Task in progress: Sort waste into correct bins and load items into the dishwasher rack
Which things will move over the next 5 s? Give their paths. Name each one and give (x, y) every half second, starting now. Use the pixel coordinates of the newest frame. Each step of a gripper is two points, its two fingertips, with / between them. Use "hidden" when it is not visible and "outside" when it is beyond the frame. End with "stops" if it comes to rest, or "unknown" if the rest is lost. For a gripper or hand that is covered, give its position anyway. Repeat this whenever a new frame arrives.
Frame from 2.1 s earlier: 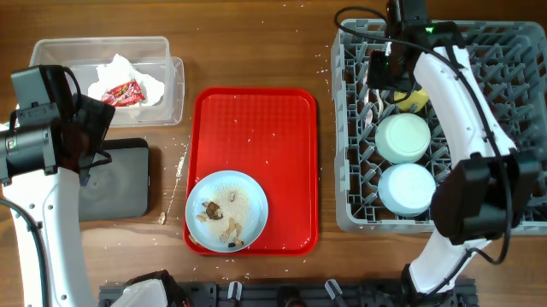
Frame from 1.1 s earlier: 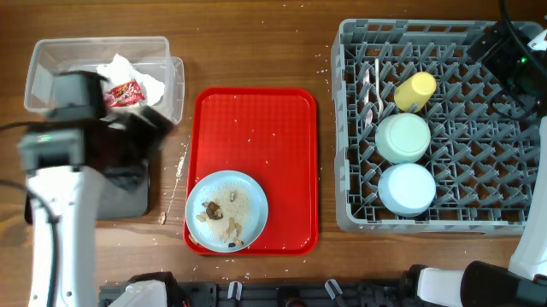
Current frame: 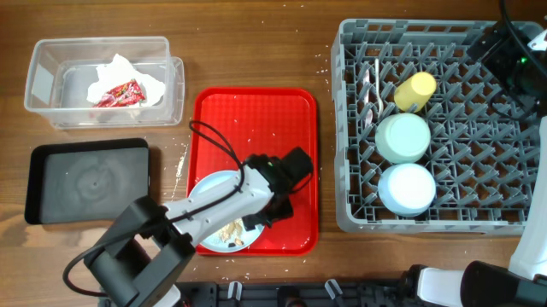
light blue plate: (227, 211) (225, 211) (217, 213) (211, 215) (211, 203) (172, 181) (124, 157) (91, 143) (87, 145) (100, 150) (191, 159)
red tray: (252, 171) (250, 171) (246, 173) (240, 177) stops
rice and food scraps: (225, 216) (224, 216) (216, 218) (212, 220) (211, 213) (177, 195) (135, 176) (106, 175) (101, 191) stops
robot's left gripper: (254, 221)/(277, 214) (248, 216)/(269, 214) (255, 220)/(256, 220) (251, 214)/(251, 214) (253, 200)/(253, 200) (216, 149)/(216, 149) (138, 107)/(138, 107) (86, 112)/(86, 112) (61, 116)/(61, 116) (68, 124)/(68, 124) (214, 125)/(214, 125)

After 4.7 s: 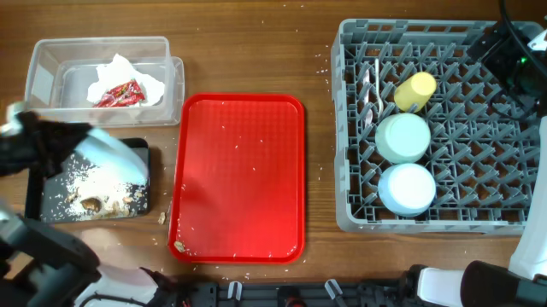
light blue plate: (110, 155) (245, 162) (243, 168) (242, 172) (242, 172) (242, 172) (314, 100) (371, 45) (370, 54) (369, 62) (369, 62)
robot's left gripper: (93, 127)/(93, 127) (265, 144)/(265, 143) (262, 170)/(281, 165) (134, 149)/(169, 111) (103, 167)/(130, 122) stops
robot's right gripper: (478, 44)/(516, 80) (478, 43)/(516, 79) (478, 44)/(516, 80) (340, 78)/(383, 86) (273, 160)/(299, 150) (274, 157)/(275, 156) (326, 99)/(327, 99) (419, 60)/(420, 60) (397, 72)/(402, 74) (369, 86)/(419, 101) (389, 141)/(435, 152)

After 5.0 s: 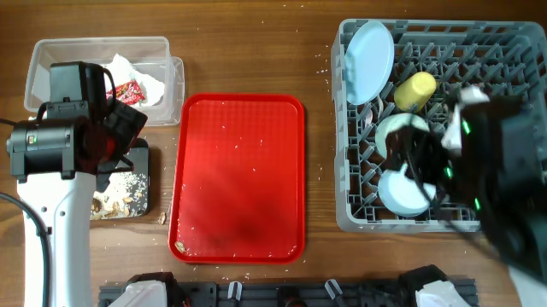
robot's left gripper: (103, 167)/(130, 123) (103, 168)/(130, 123) (103, 168)/(130, 123) (103, 168)/(130, 123) (103, 168)/(130, 123) (103, 168)/(130, 123) (116, 194)/(147, 152) (151, 207)/(180, 182) (154, 167)/(196, 167) (148, 163)/(190, 162) (148, 163)/(190, 162)
robot's right gripper: (389, 141)/(435, 152) (400, 198)/(443, 219) (397, 163)/(441, 167) (389, 151)/(428, 150) (389, 156)/(435, 155) stops

